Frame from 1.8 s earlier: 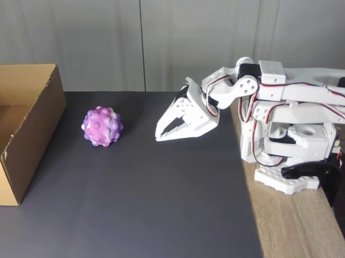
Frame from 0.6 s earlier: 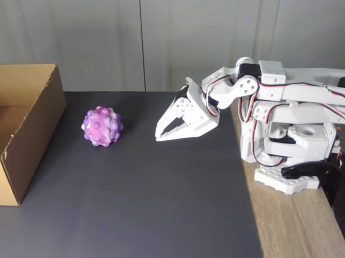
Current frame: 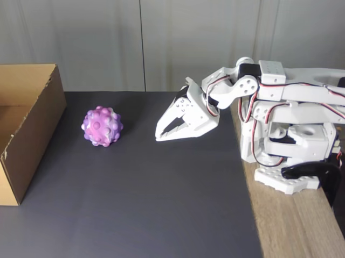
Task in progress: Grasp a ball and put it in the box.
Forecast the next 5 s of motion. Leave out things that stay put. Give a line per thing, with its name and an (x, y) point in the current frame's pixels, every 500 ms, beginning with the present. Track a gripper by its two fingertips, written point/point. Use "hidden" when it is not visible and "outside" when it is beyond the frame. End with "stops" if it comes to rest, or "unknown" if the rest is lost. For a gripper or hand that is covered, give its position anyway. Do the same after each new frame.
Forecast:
gripper: (131, 28)/(131, 28) (131, 28)/(131, 28) (131, 28)/(131, 28) (131, 28)/(131, 28) (133, 25)/(133, 25) (131, 28)/(131, 28) (129, 30)/(129, 31) (135, 3)/(135, 4) outside outside outside

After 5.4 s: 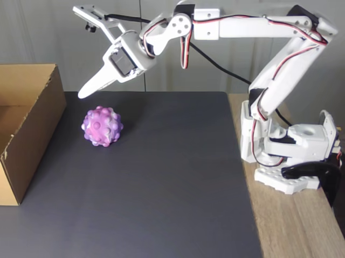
pink and purple bumpy ball: (102, 126) (102, 126) (102, 126) (101, 124) (103, 124) (103, 124) (103, 121) (103, 114) (102, 108) (88, 66) (37, 33)
gripper: outside (62, 0)/(42, 23) (64, 19)/(40, 43) (62, 31)/(35, 54) (60, 42)/(35, 56) (58, 45)/(41, 55) (58, 48)/(48, 54) (57, 42)/(46, 49) (57, 25)/(49, 30) outside outside

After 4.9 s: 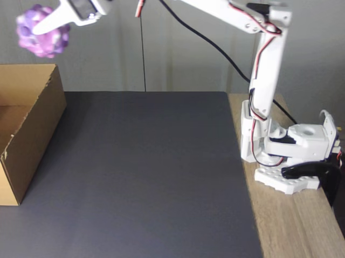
pink and purple bumpy ball: (43, 31) (0, 43) (0, 76) (9, 91) (17, 106) (21, 108) stops

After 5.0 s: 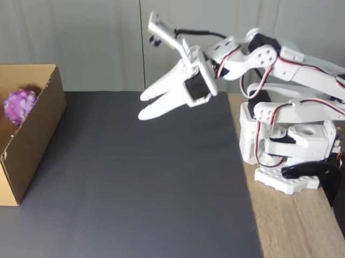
gripper: outside (131, 24)/(126, 32) (129, 47)/(129, 47) (129, 63)/(128, 65) (129, 75)/(128, 77) (131, 82)/(130, 83) (132, 85)/(131, 87) stops

